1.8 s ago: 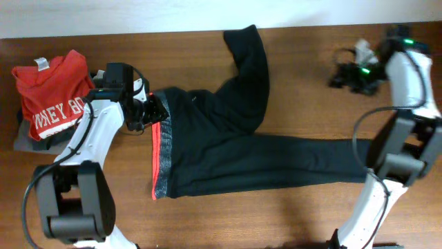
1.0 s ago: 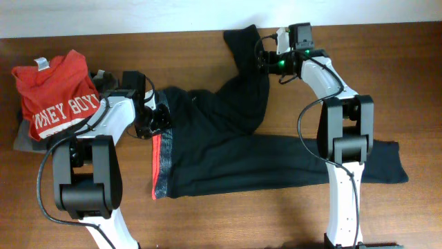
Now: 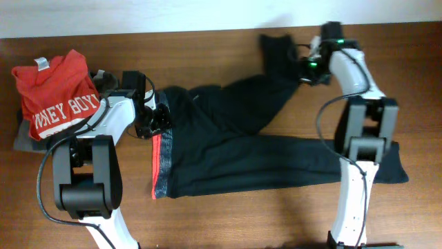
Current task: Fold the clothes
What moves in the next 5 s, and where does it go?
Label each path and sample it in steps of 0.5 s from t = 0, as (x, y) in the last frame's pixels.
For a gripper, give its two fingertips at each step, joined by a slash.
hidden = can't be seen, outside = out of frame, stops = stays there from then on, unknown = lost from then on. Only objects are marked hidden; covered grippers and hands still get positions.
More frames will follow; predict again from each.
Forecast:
robot's left gripper: (163, 131)/(175, 125) (162, 131)/(175, 125) (162, 131)/(175, 125) (162, 131)/(175, 125) (162, 131)/(175, 125) (162, 131)/(175, 125) (162, 131)/(175, 125) (164, 128)/(170, 125) (150, 129)/(157, 126) (138, 119)/(152, 112) (147, 134)/(163, 127)
robot's right gripper: (303, 81)/(303, 81) (323, 95)/(328, 97) (333, 46)/(342, 50) (324, 68)/(330, 71) (339, 83)/(345, 85) (358, 95)/(364, 98) (370, 111)/(377, 114) (373, 113)/(379, 116) (371, 112)/(384, 117) (382, 79)/(414, 94) (400, 72)/(433, 92)

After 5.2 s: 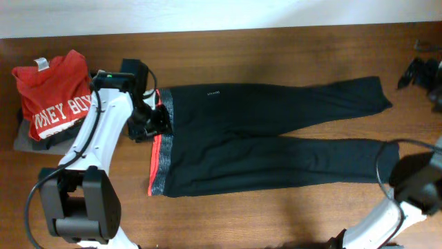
black leggings with red and grey waistband: (253, 136) (253, 136) (253, 136) (253, 136) (253, 136) (253, 136) (253, 137) (245, 140) (240, 143) stops
robot's left gripper: (155, 140)/(172, 134) (156, 158)/(176, 154) (149, 181)/(172, 175) (156, 198)/(174, 186) (157, 199)/(169, 185) (156, 200)/(166, 185) (159, 196)/(164, 188) (151, 198)/(151, 197) (141, 194)/(141, 193) stops
robot's right gripper: (396, 91)/(430, 112) (375, 136)/(409, 160) (355, 165)/(387, 188) (357, 158)/(389, 182) (357, 158)/(389, 181) (357, 158)/(389, 181) (357, 157)/(389, 181) (357, 155)/(388, 179) (343, 165)/(363, 193) (367, 186)/(376, 209) (376, 191)/(383, 210)

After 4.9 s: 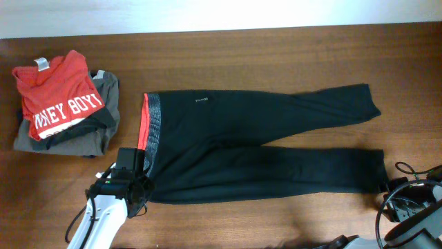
black leggings with red and grey waistband: (239, 144) (239, 144) (239, 144) (239, 144) (238, 144) (237, 142) (240, 131) (243, 120) (244, 118) stops
robot's left gripper: (141, 195)/(141, 195) (141, 196)/(141, 195) (141, 196)/(141, 195) (141, 196)/(141, 195) (141, 196)/(141, 195) (139, 195)/(139, 195) (133, 155)/(133, 154) (139, 123)/(140, 122) (144, 112)/(145, 112) (146, 100)/(146, 100) (129, 110)/(149, 89)
robot's right gripper: (375, 192)/(381, 211) (377, 186)/(383, 204) (383, 180)/(389, 198) (375, 172)/(382, 189) (376, 180)/(379, 185) (389, 177)/(389, 177) (411, 141)/(412, 141) (397, 117)/(397, 117) (382, 98)/(382, 98) (380, 95)/(381, 95) (364, 67)/(376, 76)

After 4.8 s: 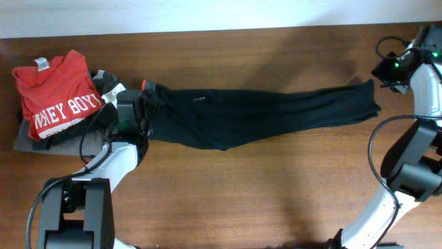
black leggings with red and grey waistband: (244, 116) (243, 116) (243, 116) (242, 117) (242, 117) (246, 123) (254, 131) stops
robot's left gripper: (134, 107)/(152, 90) (138, 115)/(158, 96) (144, 132)/(161, 116) (144, 138)/(161, 123) (144, 138)/(161, 124) (144, 138)/(161, 124) (147, 141)/(163, 126) (148, 137)/(168, 121) (143, 118)/(165, 100) (149, 104)/(165, 95) (169, 95)/(170, 95)
robot's right gripper: (372, 69)/(383, 78) (376, 86)/(389, 97) (380, 98)/(393, 109) (374, 97)/(390, 110) (362, 111)/(378, 123) (376, 121)/(376, 121) (403, 133)/(403, 134) (400, 136)/(408, 143) (394, 126)/(408, 138) (393, 125)/(408, 137) (391, 123)/(405, 135)

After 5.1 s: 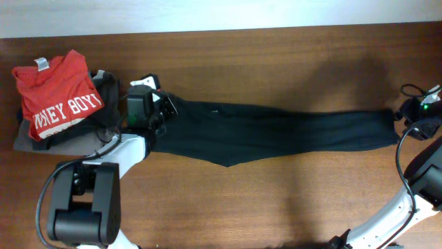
black leggings with red and grey waistband: (253, 132) (248, 131) (244, 130) (243, 131) (239, 134) (239, 134) (239, 135) (242, 137) (245, 138) stops
robot's left gripper: (173, 97)/(174, 96) (176, 114)/(176, 114) (165, 114)/(165, 114) (165, 116)/(165, 116) (162, 130)/(162, 130) (162, 129)/(168, 118) (162, 129)/(170, 116) (162, 129)/(170, 116) (162, 126)/(172, 116) (163, 139)/(176, 126) (162, 136)/(176, 123)
robot's right gripper: (389, 119)/(403, 131) (386, 114)/(399, 126) (356, 102)/(372, 110) (349, 108)/(365, 115) (357, 111)/(373, 118) (364, 112)/(383, 120) (370, 128)/(389, 137) (362, 134)/(369, 138) (378, 131)/(379, 131) (405, 116)/(405, 116) (404, 118)/(404, 118)

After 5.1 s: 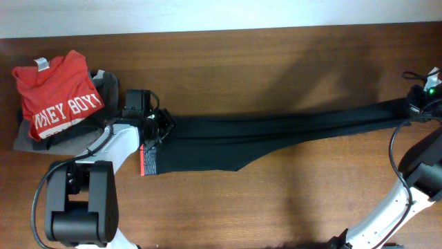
black leggings with red and grey waistband: (247, 138) (256, 135) (268, 136) (274, 138) (269, 138) (262, 138) (254, 139) (252, 140) stops
robot's left gripper: (162, 135)/(176, 122) (160, 127)/(174, 115) (150, 121)/(170, 106) (147, 132)/(170, 116) (147, 141)/(170, 124) stops
robot's right gripper: (404, 118)/(404, 118) (405, 118)/(405, 118) (416, 121)/(416, 121) (418, 121)/(419, 121) (416, 120)/(417, 120) (352, 103)/(352, 103) (293, 108)/(293, 108) (282, 127)/(282, 127) (266, 136)/(269, 135) (266, 137)/(282, 131) (267, 137)/(283, 131)

